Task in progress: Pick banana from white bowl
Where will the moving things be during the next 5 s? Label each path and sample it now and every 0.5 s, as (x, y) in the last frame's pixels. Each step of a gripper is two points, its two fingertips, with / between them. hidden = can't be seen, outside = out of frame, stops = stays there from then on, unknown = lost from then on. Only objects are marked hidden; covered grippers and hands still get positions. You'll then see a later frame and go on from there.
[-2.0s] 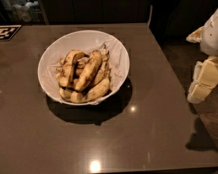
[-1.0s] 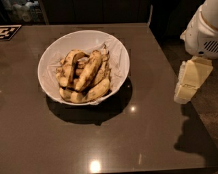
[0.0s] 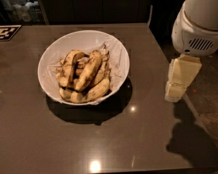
robot gripper: (171, 100)/(176, 37) (159, 95)/(167, 35) (145, 90)/(156, 31) (131, 85)/(147, 28) (118, 82)/(137, 27) (109, 82)/(137, 27) (100, 83)/(137, 27) (95, 80)/(138, 27) (83, 75)/(134, 31) (74, 71)/(128, 37) (73, 68)/(119, 43)

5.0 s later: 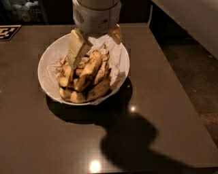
brown-spotted banana: (89, 70) (89, 70) (89, 70) (89, 70) (89, 70) (89, 70) (89, 70) (91, 70) (93, 68) (97, 63) (101, 59)
robot gripper: (73, 68)/(119, 43) (72, 65)/(116, 43) (73, 65)/(113, 46) (76, 66)/(111, 50) (77, 68)/(109, 54) (77, 70)/(109, 57) (80, 71)/(109, 60) (83, 69)/(109, 59) (87, 64)/(109, 55) (91, 57)/(110, 49) (96, 50)/(112, 43)

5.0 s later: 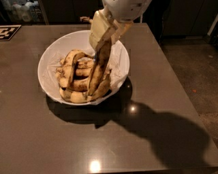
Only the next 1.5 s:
brown-spotted banana: (101, 59) (112, 61) (123, 63) (130, 65)
robot gripper: (96, 50)/(112, 43) (107, 52)/(124, 46) (118, 55)/(136, 48) (125, 56)/(144, 50)

